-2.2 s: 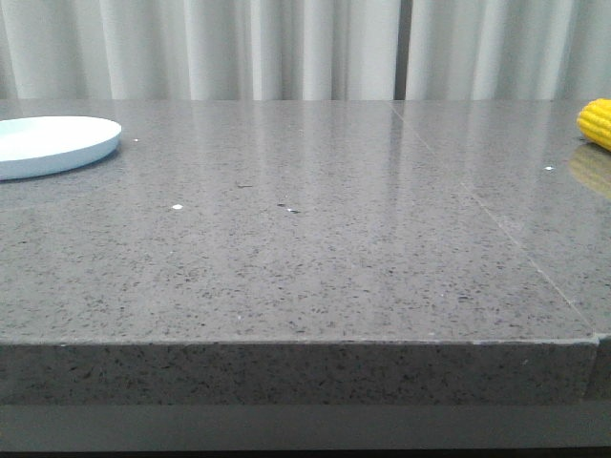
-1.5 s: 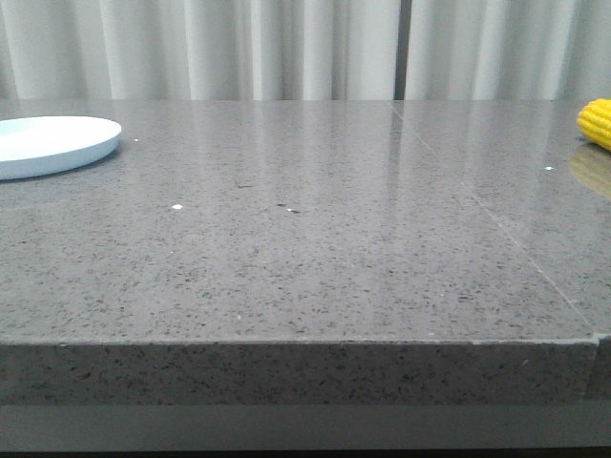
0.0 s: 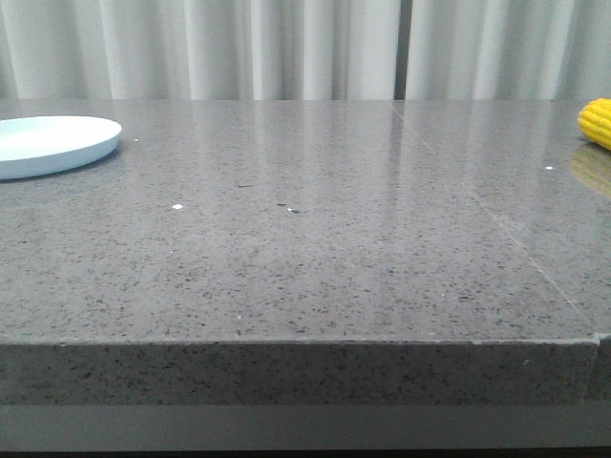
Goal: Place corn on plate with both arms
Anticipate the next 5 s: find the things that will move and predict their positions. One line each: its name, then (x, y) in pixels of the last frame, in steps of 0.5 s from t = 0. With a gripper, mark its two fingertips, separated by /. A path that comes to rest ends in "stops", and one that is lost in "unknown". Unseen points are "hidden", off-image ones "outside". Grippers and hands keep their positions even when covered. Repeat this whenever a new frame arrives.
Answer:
light blue plate: (23, 147) (23, 147) (23, 147) (23, 147) (23, 147) (23, 147) (30, 146) (47, 143) (182, 110) (285, 124) (300, 173)
robot's left gripper: outside outside outside outside outside outside outside outside (86, 12)/(87, 11) (232, 71)/(233, 70) (217, 110)/(226, 107)

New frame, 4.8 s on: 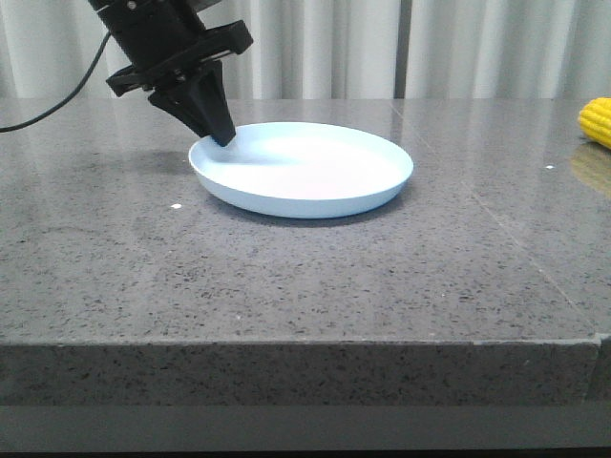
yellow corn cob: (607, 125) (607, 125) (607, 125) (607, 125) (607, 125) (607, 125) (607, 125) (607, 125) (607, 125) (606, 124) (554, 96)
robot's left gripper: (228, 103)/(229, 102) (199, 113)/(228, 107) outside outside outside outside stops
robot's right gripper: outside outside outside outside outside outside outside outside outside (603, 140)/outside (555, 101)/(596, 102)

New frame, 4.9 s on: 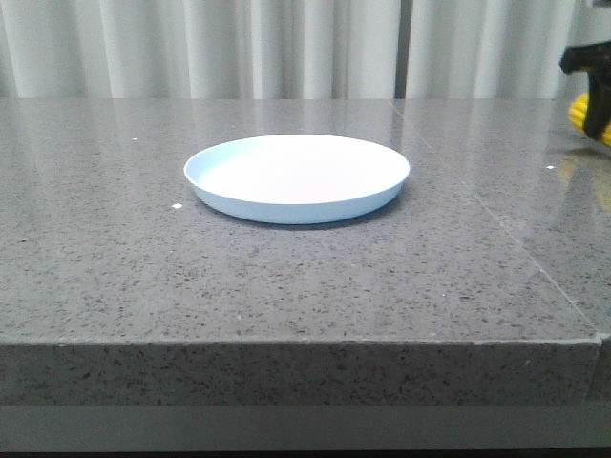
yellow corn cob: (601, 120) (434, 35) (297, 114) (291, 143) (290, 150) stops
robot's right gripper: (591, 129)/outside (389, 42)/(428, 46) (267, 116)/(310, 126) (254, 101)/(321, 114) outside outside outside outside outside stops

